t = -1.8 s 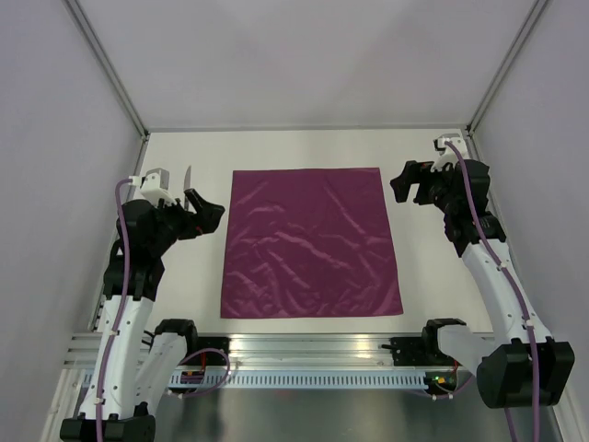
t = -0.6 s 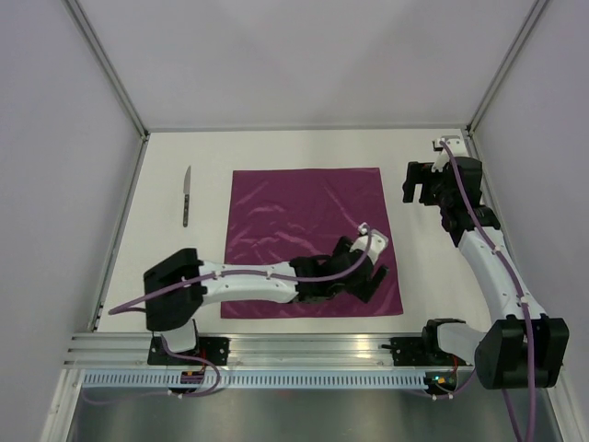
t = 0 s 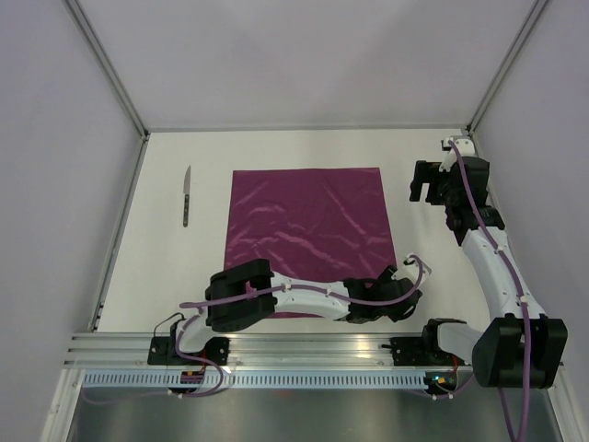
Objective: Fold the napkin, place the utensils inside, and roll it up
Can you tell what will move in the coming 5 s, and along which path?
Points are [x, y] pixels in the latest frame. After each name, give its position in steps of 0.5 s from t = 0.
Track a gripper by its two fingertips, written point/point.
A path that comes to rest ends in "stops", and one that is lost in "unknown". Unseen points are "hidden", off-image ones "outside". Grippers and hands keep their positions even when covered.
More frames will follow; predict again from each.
purple cloth napkin: [310, 242] [310, 242] [313, 245] [313, 245] [306, 241] [293, 233] [286, 227] [284, 225] stops
robot's left gripper: [389, 291]/[402, 304] [394, 300]/[406, 312] [401, 305]/[402, 307] [397, 304]/[397, 304] [369, 256]/[369, 256] [316, 213]/[316, 213] [286, 189]/[286, 189] [276, 180]/[276, 180] [265, 179]/[265, 179] [259, 173]/[259, 173] [257, 175]/[257, 175]
robot's right gripper: [413, 184]/[446, 184] [414, 184]/[446, 184] [415, 185]/[447, 185] [416, 185]/[448, 186] [415, 186]/[446, 187] [412, 188]/[443, 189] [410, 191]/[440, 190] [408, 192]/[437, 191] stops

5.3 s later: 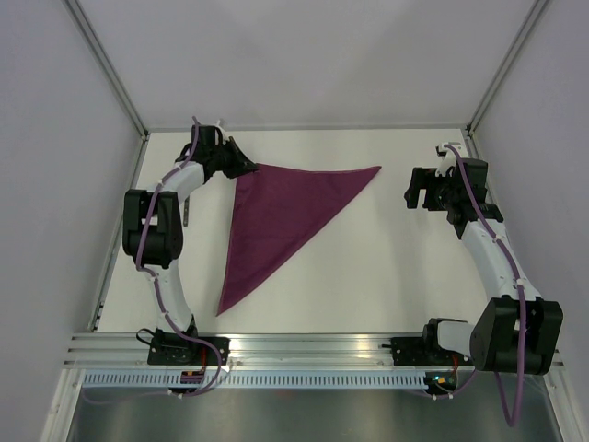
table knife: [187, 196] [187, 196] [187, 196] [187, 196] [187, 196] [187, 196] [188, 194] [216, 178] [265, 192] [301, 229] [304, 231]
robot's left gripper: [257, 168]/[257, 168] [256, 173]/[256, 173] [240, 178]/[252, 169] [197, 181]/[212, 170] [179, 201]/[193, 192] [183, 206]/[192, 201] [189, 203]/[189, 203] [204, 179]/[204, 179] [273, 202]/[273, 202] [294, 236]/[294, 236] [299, 233]/[299, 233]
robot's right gripper: [406, 194]/[435, 194] [407, 195]/[436, 194] [406, 196]/[435, 195] [402, 198]/[430, 196] [399, 200]/[425, 198] stops

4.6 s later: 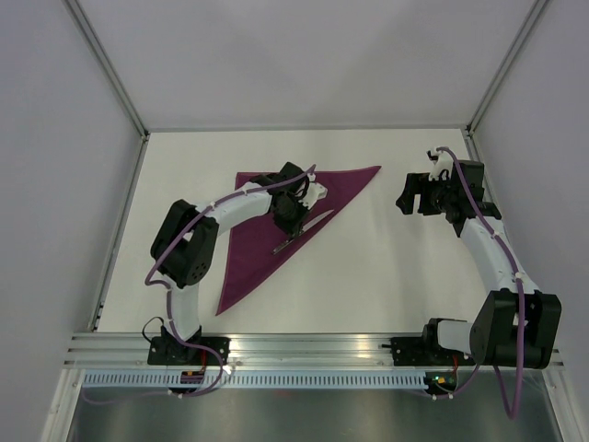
robot's left gripper: [296, 237]/[296, 237] [299, 234]/[299, 234] [299, 235]/[299, 235] [299, 237]/[299, 237] [299, 237]/[299, 237] [297, 234]/[302, 238] [297, 221]/[306, 229] [258, 165]/[277, 172] [179, 174]/[203, 172] [166, 197]/[187, 193] [169, 198]/[190, 194]
robot's right gripper: [398, 201]/[423, 199] [398, 201]/[423, 199] [398, 202]/[423, 199] [397, 202]/[423, 200] [397, 202]/[423, 200] [397, 202]/[423, 200] [397, 202]/[423, 200] [374, 205]/[399, 197] [271, 268]/[281, 242] [243, 312]/[244, 289] [230, 316]/[230, 295]

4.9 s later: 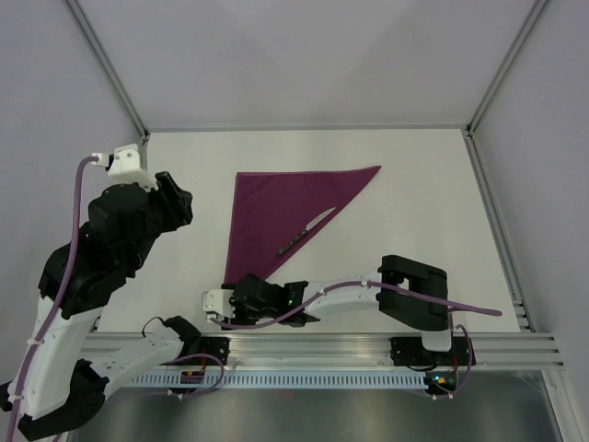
purple cloth napkin: [281, 222] [281, 222] [281, 222] [281, 222] [281, 221] [284, 216] [289, 208] [294, 203] stops
robot's left gripper: [170, 198]/[191, 193] [166, 202]/[186, 197] [168, 204]/[188, 200] [169, 205]/[189, 201] [170, 205]/[189, 201] [176, 205]/[195, 201] [196, 197]/[215, 194] [209, 195]/[228, 193] [214, 197]/[232, 195] [220, 197]/[238, 195] [223, 199]/[242, 198]
robot's right gripper: [231, 316]/[231, 295] [223, 319]/[223, 299] [222, 315]/[222, 298] [222, 308]/[222, 305] [223, 304]/[223, 303] [231, 254]/[231, 254] [286, 206]/[286, 206] [317, 199]/[317, 199] [327, 199]/[327, 199] [330, 207]/[334, 204] [332, 193]/[345, 186]

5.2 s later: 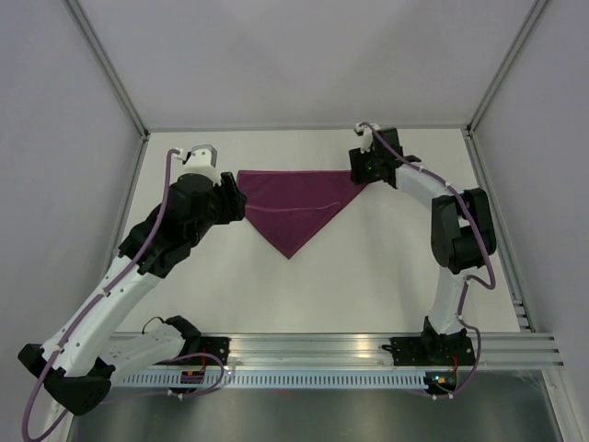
purple cloth napkin: [295, 202] [295, 202] [295, 202] [295, 202] [295, 202] [293, 203] [290, 206] [286, 208] stops
robot's left gripper: [226, 199]/[244, 197] [231, 198]/[250, 197] [231, 199]/[250, 198] [231, 200]/[250, 198] [232, 202]/[251, 201] [233, 203]/[252, 202] [233, 203]/[252, 202] [234, 203]/[252, 202] [235, 208]/[253, 207] stops
robot's right gripper: [352, 178]/[366, 174] [373, 175]/[387, 178] [372, 168]/[382, 172] [374, 170]/[376, 171] [373, 171]/[374, 172] [342, 171]/[343, 171] [312, 209]/[313, 208] [304, 232]/[304, 231] [299, 236]/[300, 235] [293, 237]/[294, 235] [291, 241]/[292, 239]

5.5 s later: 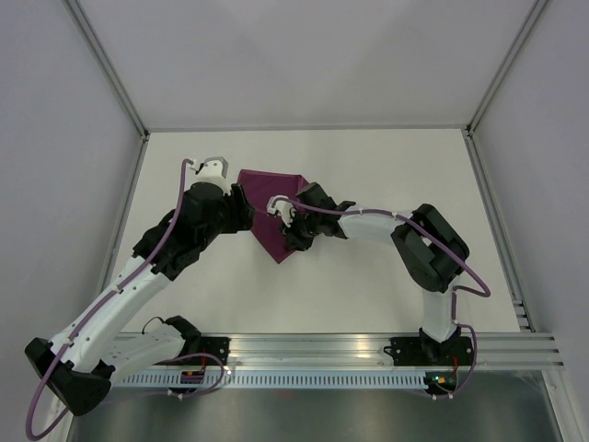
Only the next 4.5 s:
purple cloth napkin: [284, 212] [284, 212] [284, 212] [284, 212] [284, 212] [284, 212] [286, 212] [293, 213] [298, 212] [298, 212]
robot's left gripper: [235, 210]/[253, 209] [235, 209]/[253, 208] [238, 211]/[256, 208] [242, 224]/[250, 222] [240, 228]/[245, 226] [245, 233]/[251, 231] [249, 231]/[255, 229] [258, 221]/[264, 219] [256, 214]/[266, 211] [246, 198]/[258, 195]
robot's right gripper: [287, 248]/[287, 245] [285, 246]/[287, 242] [298, 224]/[301, 220] [322, 204]/[327, 199] [329, 207]/[334, 203] [331, 213]/[336, 209] [331, 216]/[336, 212] [336, 227]/[341, 223] [341, 237]/[346, 232] [343, 230]/[349, 226]

